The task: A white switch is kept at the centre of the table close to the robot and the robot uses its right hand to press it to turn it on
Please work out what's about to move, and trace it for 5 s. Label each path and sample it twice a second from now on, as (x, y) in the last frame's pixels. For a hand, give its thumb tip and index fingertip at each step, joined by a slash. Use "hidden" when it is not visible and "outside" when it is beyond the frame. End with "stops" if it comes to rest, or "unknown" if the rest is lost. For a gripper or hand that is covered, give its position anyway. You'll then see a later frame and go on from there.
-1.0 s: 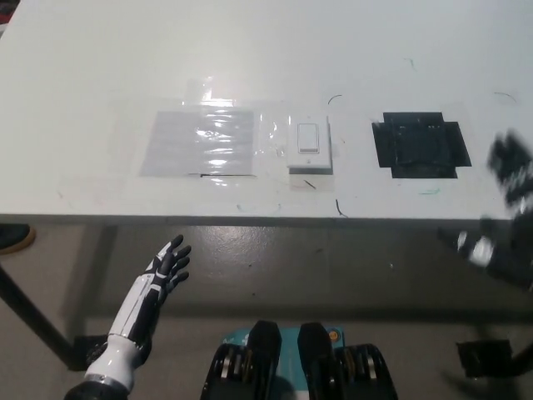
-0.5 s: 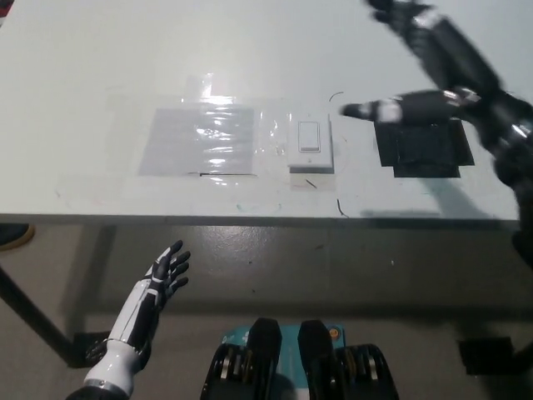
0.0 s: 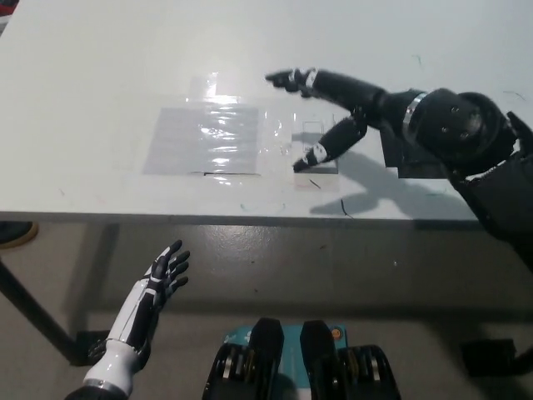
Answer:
left robot hand: (163, 257)/(180, 242) (164, 255)/(181, 240) (164, 253)/(181, 238) (163, 252)/(181, 238) (164, 249)/(182, 233) (164, 246)/(182, 230) (165, 244)/(182, 229) (167, 245)/(184, 229) (170, 246)/(185, 231) (168, 246)/(184, 231) (164, 242)/(183, 227)
right robot hand: (295, 169)/(267, 78) (322, 194)/(292, 118) (321, 200)/(288, 127) (334, 209)/(297, 139) (336, 212)/(297, 144) (334, 210)/(293, 144) (334, 210)/(289, 146) (336, 209)/(289, 148) outside (436, 253)/(461, 102) (400, 298)/(439, 183)

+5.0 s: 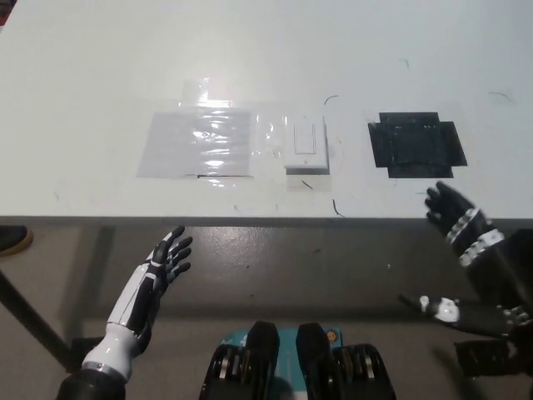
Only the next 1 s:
right robot hand: (400, 298)/(439, 183) (383, 307)/(418, 233) (384, 316)/(415, 243)

